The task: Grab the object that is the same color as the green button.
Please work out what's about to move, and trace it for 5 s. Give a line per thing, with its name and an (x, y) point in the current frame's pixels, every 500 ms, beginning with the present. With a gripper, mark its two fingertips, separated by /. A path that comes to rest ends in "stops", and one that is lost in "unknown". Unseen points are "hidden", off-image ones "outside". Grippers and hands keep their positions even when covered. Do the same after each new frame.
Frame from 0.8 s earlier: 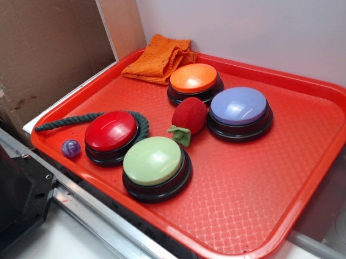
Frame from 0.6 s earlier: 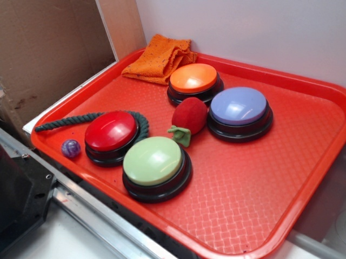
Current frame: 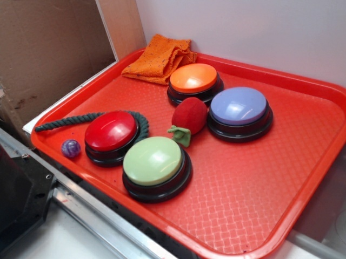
dark green rope: (102, 116) (102, 116) (102, 116) (102, 116) (102, 116) (102, 116) (106, 114) (108, 104) (111, 93) (113, 70) (114, 52)
robot's right gripper: outside (44, 35)/(89, 18) (64, 77)/(102, 53) (75, 106)/(107, 82) (86, 123)/(115, 100) (95, 127)/(118, 107) (99, 121)/(113, 109) (99, 118)/(107, 112) (94, 95)/(104, 91) (115, 56)/(127, 56) (131, 14)/(142, 14)

